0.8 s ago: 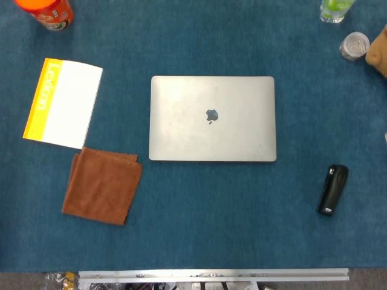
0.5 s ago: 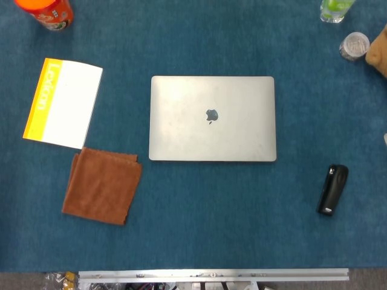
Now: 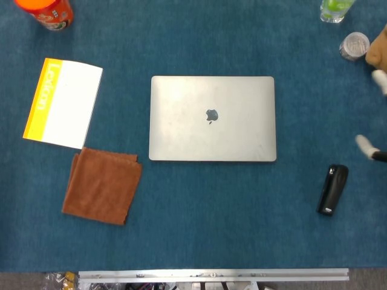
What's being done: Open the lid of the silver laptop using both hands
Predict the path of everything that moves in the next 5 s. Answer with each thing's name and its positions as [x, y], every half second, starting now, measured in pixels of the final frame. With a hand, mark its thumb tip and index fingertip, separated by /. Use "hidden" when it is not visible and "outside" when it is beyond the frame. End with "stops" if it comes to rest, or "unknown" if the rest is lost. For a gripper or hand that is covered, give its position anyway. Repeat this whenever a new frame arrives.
silver laptop: [213, 118] [213, 118] [213, 118] [213, 118] [213, 118] [213, 118] [213, 118] [209, 108] [206, 100] [204, 95] [204, 94]
left robot hand: outside outside outside outside outside outside outside outside outside [26, 159]/[38, 129] [70, 162]/[85, 134]
right robot hand: [359, 138]/[375, 73] [278, 159]/[270, 90] [248, 166]/[229, 106] [222, 170]/[196, 118] [219, 166]/[192, 114] [218, 166]/[190, 115] [216, 163]/[191, 112] [212, 150]/[188, 109] [207, 133]/[183, 92] [204, 120]/[180, 77] [205, 113]/[181, 69]

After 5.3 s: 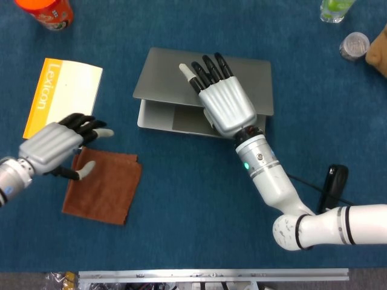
silver laptop: [204, 94] [204, 94] [204, 94] [204, 95] [204, 93] [204, 82] [206, 72] [209, 69] stops
left robot hand: [93, 163]/[112, 133] [116, 163]/[135, 133] [129, 161]/[148, 131] [132, 161]/[151, 131] [132, 161]/[150, 132] [131, 161]/[149, 131] [128, 159]/[145, 130] [126, 159]/[143, 128] [126, 157]/[144, 127] [108, 145]/[127, 109] [63, 125]/[78, 82]
right robot hand: [205, 110]/[181, 66] [204, 108]/[180, 64] [204, 106]/[180, 61] [211, 93]/[189, 47] [228, 67]/[212, 17] [249, 40]/[241, 0] [255, 21]/[248, 0] [262, 6]/[256, 0] [268, 1]/[263, 0] [261, 14]/[261, 0] [305, 49]/[307, 6]

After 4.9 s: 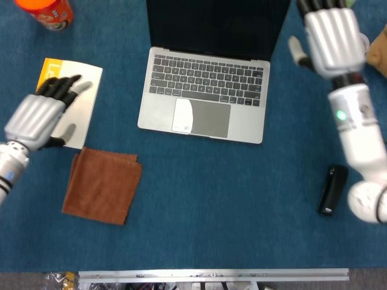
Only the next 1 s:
left robot hand: [73, 126]/[90, 84] [22, 121]/[28, 72] outside
right robot hand: [293, 39]/[295, 0] [353, 89]/[357, 30] outside

